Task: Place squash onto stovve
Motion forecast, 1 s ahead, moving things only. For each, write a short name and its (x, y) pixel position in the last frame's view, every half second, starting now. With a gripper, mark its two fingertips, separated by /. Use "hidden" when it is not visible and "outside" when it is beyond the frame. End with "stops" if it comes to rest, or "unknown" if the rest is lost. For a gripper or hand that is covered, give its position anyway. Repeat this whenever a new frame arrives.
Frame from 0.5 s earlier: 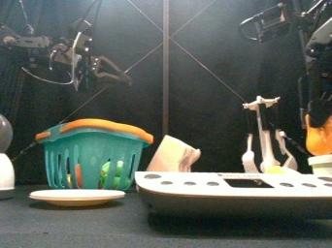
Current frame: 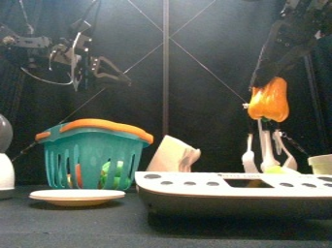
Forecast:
orange toy bell pepper: (269, 100) (217, 116) (205, 149)
right gripper: (258, 88)/(268, 91) (207, 100)/(217, 103) (191, 134)/(203, 133)

